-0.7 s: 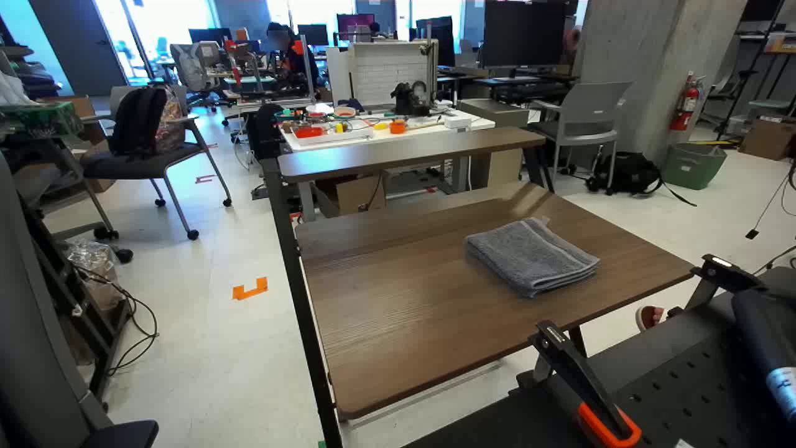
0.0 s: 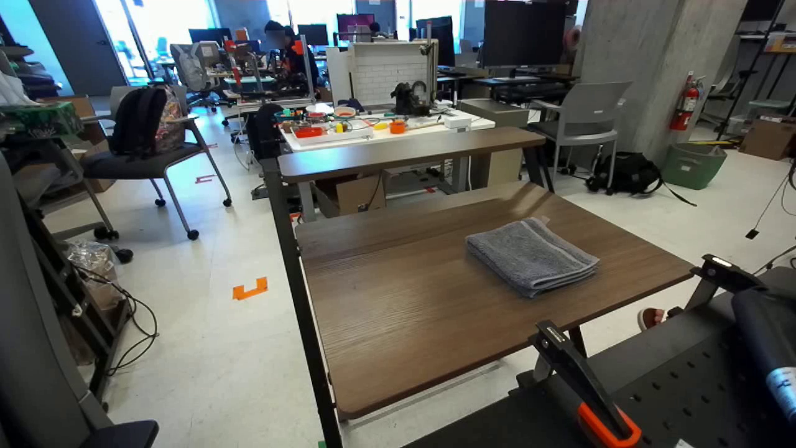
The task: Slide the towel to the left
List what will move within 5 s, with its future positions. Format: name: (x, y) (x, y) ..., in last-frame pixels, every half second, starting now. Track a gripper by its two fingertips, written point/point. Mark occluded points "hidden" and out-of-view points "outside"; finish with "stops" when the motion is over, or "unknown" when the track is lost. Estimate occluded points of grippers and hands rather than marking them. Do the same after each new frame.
folded gray towel: (531, 255) (531, 255) (531, 255) (531, 255) (531, 255) (531, 255) (531, 255) (531, 255) (531, 255) (524, 257) (493, 265)
gripper: outside outside outside outside (570, 88)/(523, 97) (572, 159)/(532, 173) (570, 160)/(530, 175) (564, 204)/(527, 221) (570, 233)/(539, 252) (559, 252)/(531, 273) (528, 257)/(502, 281)

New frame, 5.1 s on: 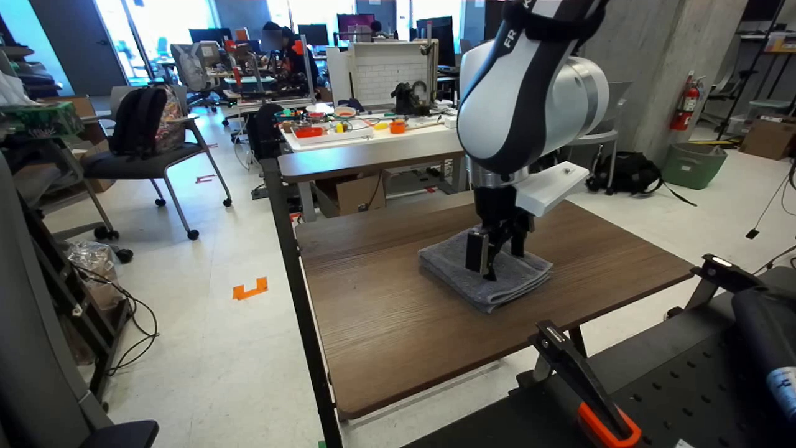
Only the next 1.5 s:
folded gray towel: (484, 268) (442, 277) (428, 280) (424, 281)
gripper: (516, 259)/(490, 284) (475, 266)/(449, 293) (461, 264)/(433, 291) (459, 244)/(427, 270)

